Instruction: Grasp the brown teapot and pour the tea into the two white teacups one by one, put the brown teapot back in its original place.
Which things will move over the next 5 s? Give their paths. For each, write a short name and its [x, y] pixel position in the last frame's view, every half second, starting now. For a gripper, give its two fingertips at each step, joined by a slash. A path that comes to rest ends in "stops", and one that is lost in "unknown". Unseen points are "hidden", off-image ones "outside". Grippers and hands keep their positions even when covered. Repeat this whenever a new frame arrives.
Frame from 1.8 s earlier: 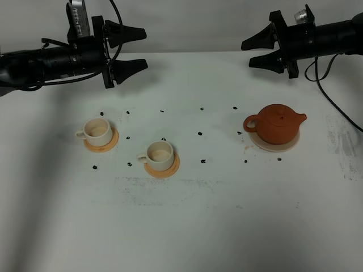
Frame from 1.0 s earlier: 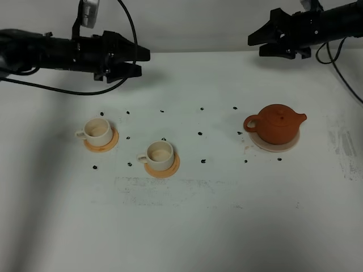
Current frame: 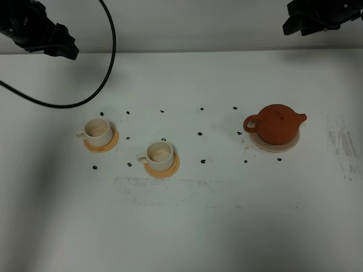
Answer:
right gripper: [284, 31]/[302, 33] [271, 18]/[291, 17] [259, 33]/[281, 34] [241, 58]/[265, 61] [218, 82]/[240, 84] [213, 97]/[233, 97] [212, 97]/[231, 95] [212, 102]/[231, 101] [222, 107]/[240, 108] [229, 112]/[247, 114] [232, 122]/[249, 121]

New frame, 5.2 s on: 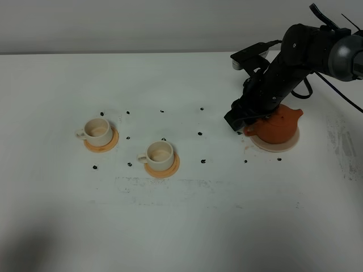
right gripper: [233, 126]/[250, 123] [235, 133]/[251, 126] [221, 112]/[241, 111] [228, 139]/[241, 131] [225, 147]/[239, 137] [226, 155]/[243, 145] [228, 159]/[246, 148] [231, 162]/[250, 153] [234, 162]/[254, 155] [237, 162]/[258, 157] [240, 161]/[262, 159]

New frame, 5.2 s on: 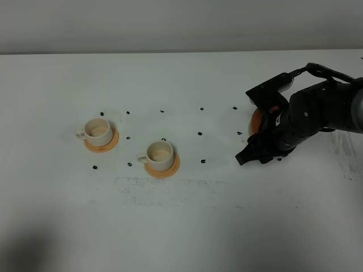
brown teapot: [272, 123] [272, 123] [273, 123] [273, 124] [273, 124] [273, 124] [273, 124] [273, 124] [274, 124] [272, 122] [265, 113]
right gripper: [242, 161]/[264, 160] [231, 157]/[254, 156] [254, 137]/[276, 137] [269, 131]/[290, 130] [272, 138]/[292, 137] [271, 140]/[292, 139] [272, 141]/[290, 139] [274, 141]/[286, 139] [276, 142]/[286, 140] [277, 140]/[285, 139] [274, 133]/[281, 131]

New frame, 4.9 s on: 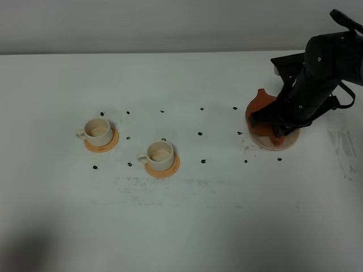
brown teapot: [268, 116] [255, 103] [226, 116] [202, 127] [195, 135] [191, 141] [191, 139] [190, 138] [192, 135] [193, 132] [192, 132]
right gripper: [276, 135]/[284, 133] [267, 128]/[273, 126] [242, 135]/[248, 131] [223, 140]/[227, 135] [218, 144]/[221, 139] [216, 147]/[218, 142] [217, 145]/[218, 139] [216, 141]/[217, 135] [218, 136]/[218, 130] [219, 131]/[218, 126] [218, 129]/[217, 124]

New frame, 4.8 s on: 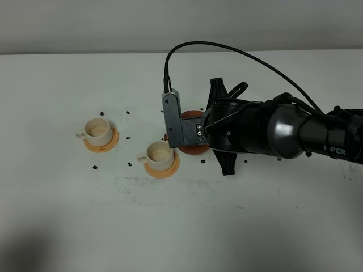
brown teapot: [193, 133] [191, 131] [189, 129] [188, 128] [187, 126] [185, 124] [183, 123] [179, 126] [175, 126] [182, 120] [183, 123]
right gripper: [219, 131]/[218, 125] [217, 128]/[216, 122] [214, 124]/[213, 119] [212, 121]/[210, 116] [210, 118]/[208, 113] [208, 115]/[205, 110] [205, 113]/[202, 108] [200, 115]/[197, 110] [196, 116]/[193, 111] [203, 109]/[199, 104] [203, 111]/[200, 106]

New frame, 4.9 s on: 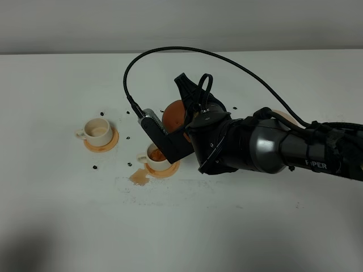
brown teapot: [183, 122] [184, 124] [184, 122] [185, 120] [182, 122] [180, 122] [181, 121] [183, 125] [181, 126] [175, 133] [162, 170]
right gripper: [203, 110]/[200, 106] [203, 111]/[200, 106] [203, 108]/[199, 104] [203, 106]/[199, 102] [199, 106]/[195, 102] [197, 105]/[193, 101] [198, 104]/[194, 100] [200, 109]/[196, 105] [204, 119]/[202, 114] [204, 135]/[205, 129] [188, 177]/[190, 171]

